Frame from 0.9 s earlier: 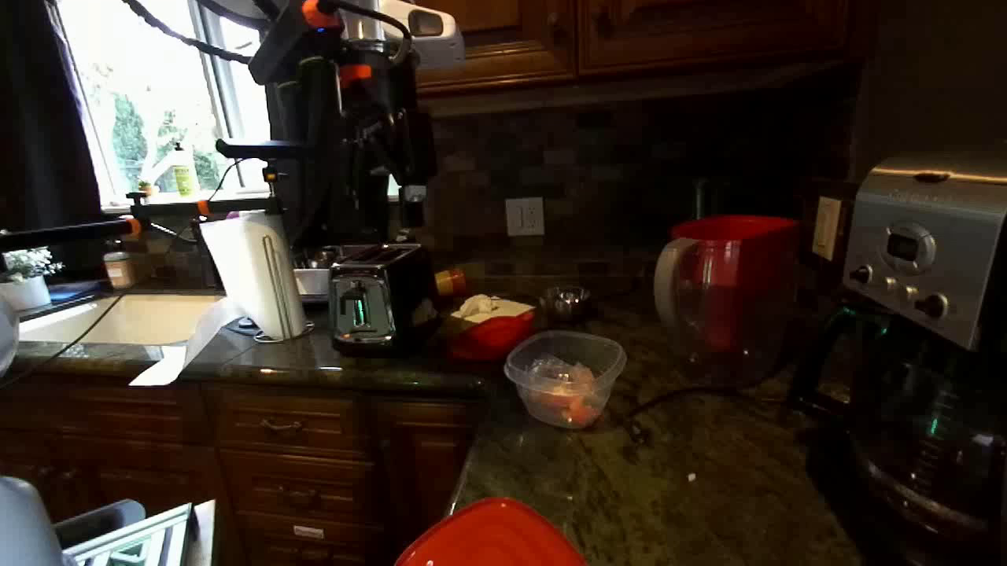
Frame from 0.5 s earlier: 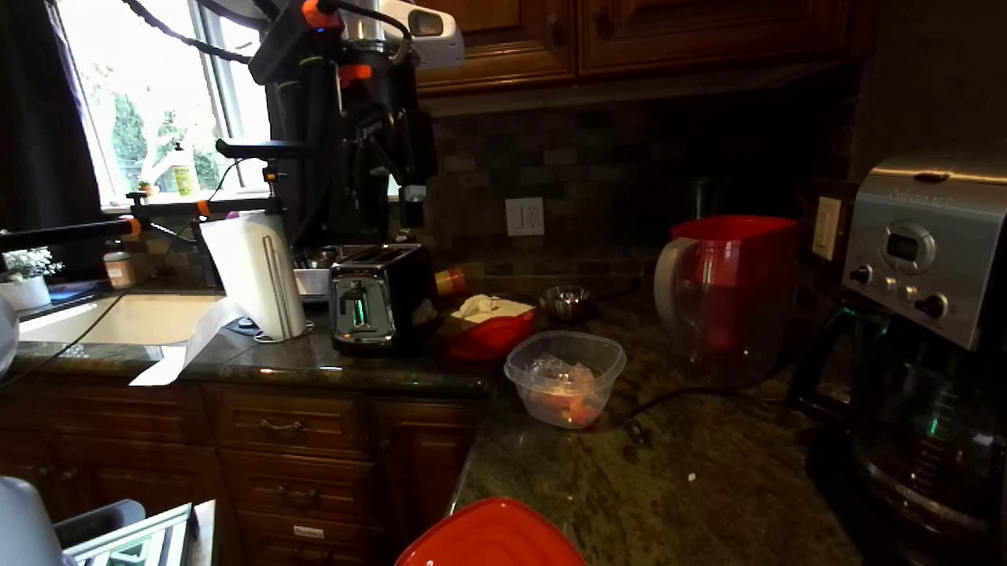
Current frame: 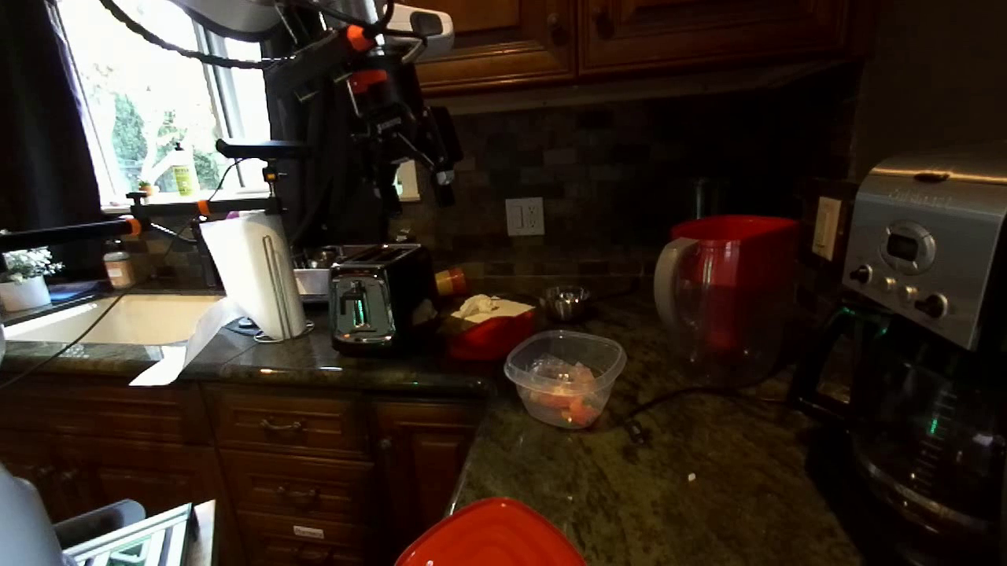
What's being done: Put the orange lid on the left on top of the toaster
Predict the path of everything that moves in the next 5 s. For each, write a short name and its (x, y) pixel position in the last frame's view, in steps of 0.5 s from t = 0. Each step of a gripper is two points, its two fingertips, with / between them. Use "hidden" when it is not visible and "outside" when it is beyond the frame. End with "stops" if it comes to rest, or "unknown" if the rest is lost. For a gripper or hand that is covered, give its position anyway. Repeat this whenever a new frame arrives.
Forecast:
gripper: (447, 206)/(399, 216) (441, 217)/(390, 229) (433, 234)/(381, 245) (418, 244)/(367, 257) (408, 300)/(360, 315) (415, 309)/(369, 325) (431, 317)/(389, 337) (454, 331)/(419, 348) (456, 340)/(431, 352) (451, 345)/(440, 351) (445, 342)/(442, 343)

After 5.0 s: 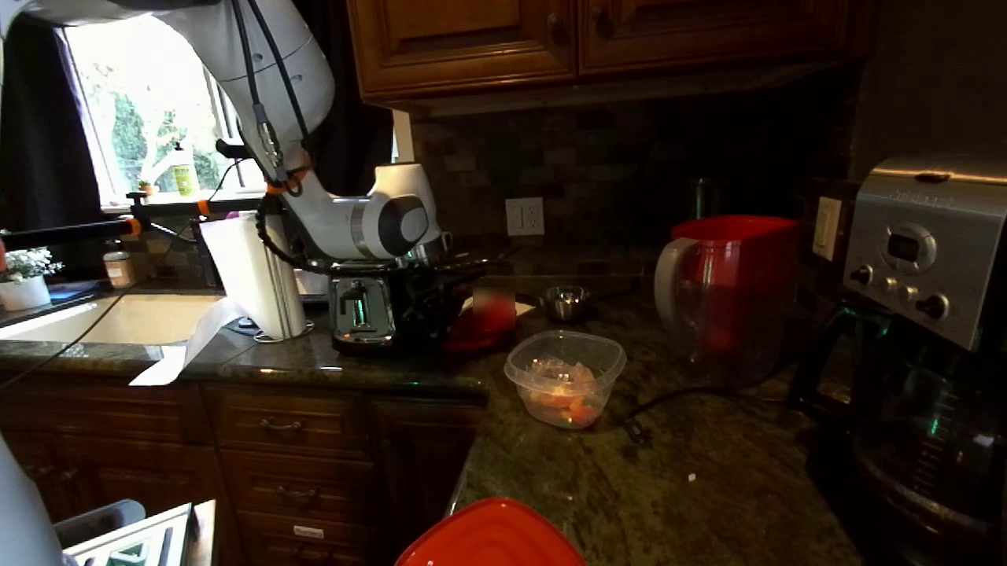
orange plastic lid: (483, 322) (474, 281) (445, 247) (410, 218) (365, 212) (334, 220) (323, 236) (336, 239) (346, 242) (358, 247) (371, 248)
gripper: (445, 342)/(442, 343) (439, 301)/(437, 303) (403, 261)/(400, 262) (369, 214)/(366, 215) (313, 208)/(310, 208) (266, 202)/(262, 202) (257, 220)/(253, 220) (294, 238)/(291, 238) (309, 247)/(306, 248) (322, 255)/(319, 256) (339, 255)/(336, 255)

